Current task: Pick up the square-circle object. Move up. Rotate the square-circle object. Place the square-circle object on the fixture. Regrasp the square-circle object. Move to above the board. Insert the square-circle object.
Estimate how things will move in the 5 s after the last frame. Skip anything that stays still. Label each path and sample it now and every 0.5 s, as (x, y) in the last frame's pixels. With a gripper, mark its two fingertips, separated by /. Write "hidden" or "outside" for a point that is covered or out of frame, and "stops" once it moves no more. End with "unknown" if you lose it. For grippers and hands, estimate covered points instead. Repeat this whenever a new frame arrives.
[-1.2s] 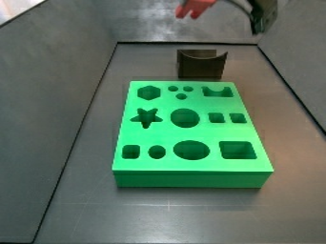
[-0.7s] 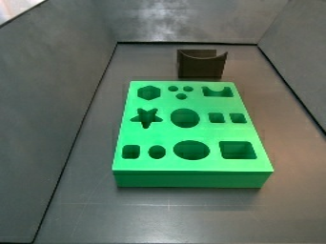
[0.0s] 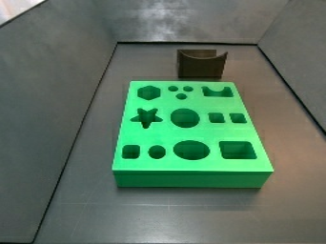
red square-circle two-pronged peg: hidden hidden hidden hidden hidden (143, 0) (138, 34) (142, 73) (140, 98) (136, 121) (137, 125)
gripper: outside outside outside outside outside outside (158, 33)/(126, 33) (159, 73)/(128, 74) (159, 101)/(131, 103) (153, 122)/(125, 124) (152, 123)/(124, 125)

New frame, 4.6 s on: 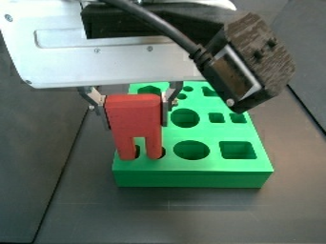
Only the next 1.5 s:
red square-circle two-pronged peg: (135, 125) (138, 125) (138, 130) (136, 141)
gripper: (152, 123)/(124, 125) (153, 123)/(125, 125) (154, 127)/(128, 128) (152, 139)/(126, 140)

